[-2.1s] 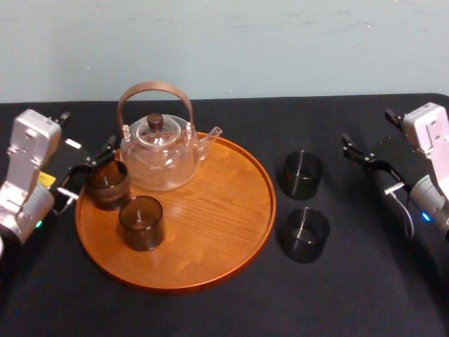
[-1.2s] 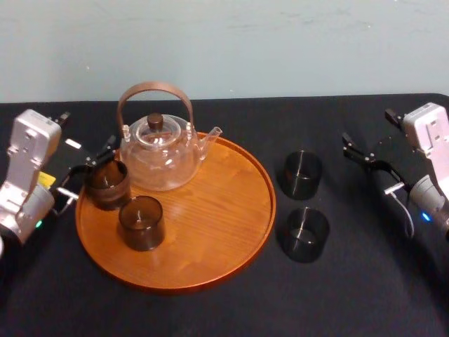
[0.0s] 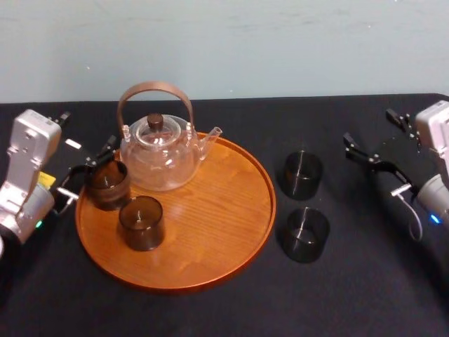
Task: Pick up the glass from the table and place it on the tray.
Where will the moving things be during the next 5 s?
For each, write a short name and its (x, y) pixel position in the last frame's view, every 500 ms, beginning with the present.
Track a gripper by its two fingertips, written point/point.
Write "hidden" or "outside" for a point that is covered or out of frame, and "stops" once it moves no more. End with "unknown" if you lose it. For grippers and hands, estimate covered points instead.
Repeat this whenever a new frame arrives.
smoky brown glass cup: (306, 234) (306, 234) (306, 234) (306, 234) (306, 234) (306, 234) (306, 233) (306, 233) (306, 233) (302, 217) (298, 196)
robot's right gripper: (348, 134)/(388, 113) (349, 163)/(387, 140) (343, 208)/(374, 179) (334, 242)/(359, 208) (323, 252)/(347, 219) (311, 252)/(333, 219) (300, 243)/(322, 210) (291, 242)/(312, 208) (292, 239)/(312, 209) (293, 236)/(313, 206) (293, 205)/(313, 174)

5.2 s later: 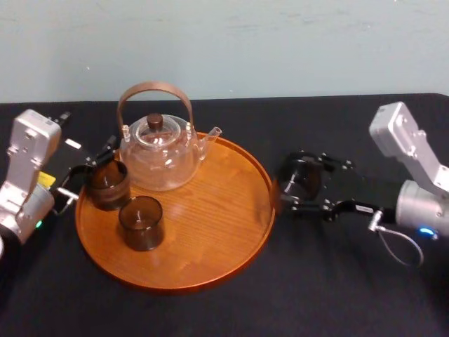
smoky brown glass cup: (296, 188) (273, 196) (250, 204) (227, 212) (226, 216) stops
robot's right gripper: (284, 195)/(304, 163) (240, 189)/(259, 156) (218, 205)/(236, 172) (213, 220)/(231, 188) (213, 224)/(231, 191) (213, 225)/(232, 189) (213, 225)/(232, 189) (237, 231)/(255, 193) (277, 230)/(296, 193) (318, 189)/(346, 162) (324, 184)/(353, 162)

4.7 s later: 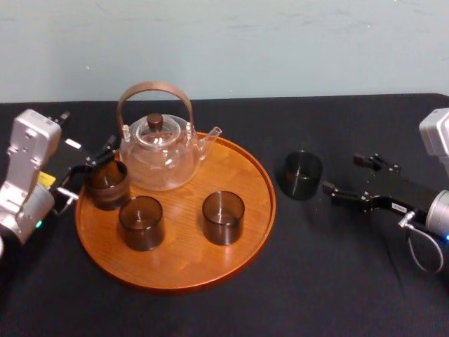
smoky brown glass cup: (302, 175) (302, 175) (302, 175) (302, 175) (301, 175) (300, 175) (303, 170) (299, 158) (277, 150) (254, 155) (247, 166)
robot's right gripper: (326, 183)/(355, 158) (319, 185)/(348, 163) (303, 182)/(331, 160) (288, 178)/(314, 156) (283, 177)/(310, 154) (285, 175)/(308, 155) (286, 175)/(309, 154) (289, 156)/(313, 133) (261, 152)/(281, 126) (233, 159)/(251, 132) (229, 173)/(247, 146)

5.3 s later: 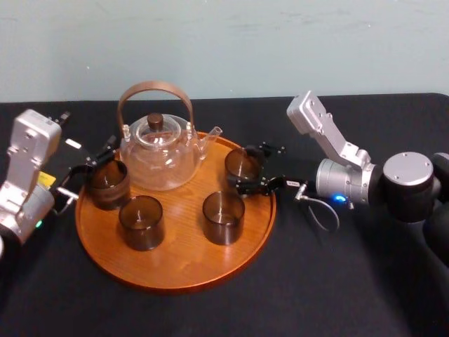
robot's right gripper: (229, 176)/(247, 150) (229, 177)/(248, 152) (229, 180)/(249, 151) (229, 180)/(249, 151) (239, 183)/(259, 153) (270, 191)/(289, 159) (302, 170)/(328, 141) (328, 138)/(364, 117) (327, 151)/(364, 133) (327, 155)/(364, 138) (327, 155)/(363, 137)

